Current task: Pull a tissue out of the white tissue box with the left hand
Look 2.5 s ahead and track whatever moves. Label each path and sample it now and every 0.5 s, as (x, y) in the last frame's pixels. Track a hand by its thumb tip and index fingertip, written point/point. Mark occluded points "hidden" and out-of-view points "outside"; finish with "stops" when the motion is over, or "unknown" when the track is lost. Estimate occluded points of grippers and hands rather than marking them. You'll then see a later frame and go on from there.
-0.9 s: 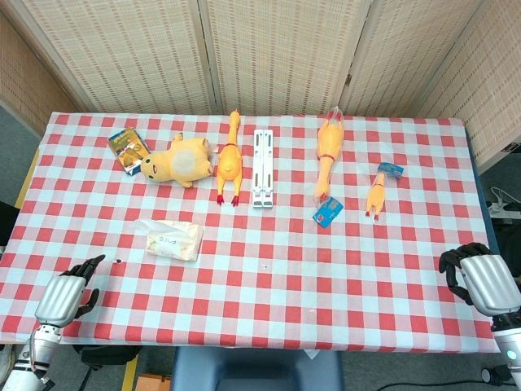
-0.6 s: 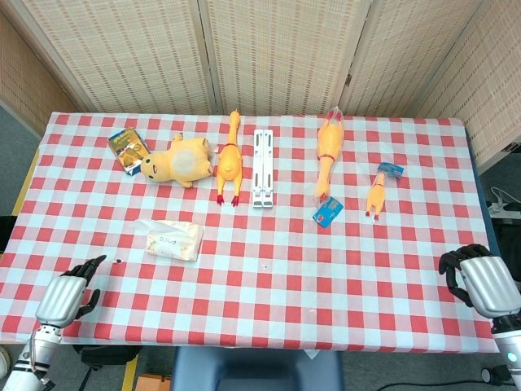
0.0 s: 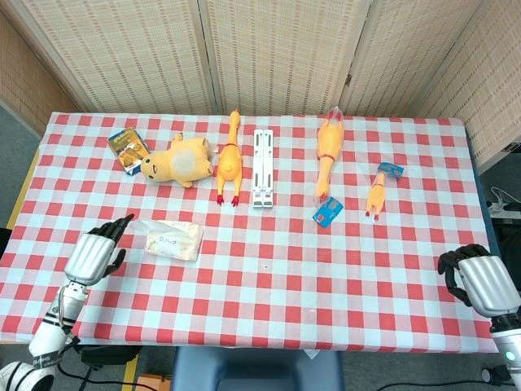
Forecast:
white tissue: (155, 227) (155, 227) (160, 229) (123, 234) (99, 242) (94, 249)
left robot hand: (124, 249)/(133, 214) (155, 234)/(167, 201) (160, 231)/(163, 219) (113, 225)/(113, 212) (80, 234)/(81, 216) (73, 254)/(76, 228)

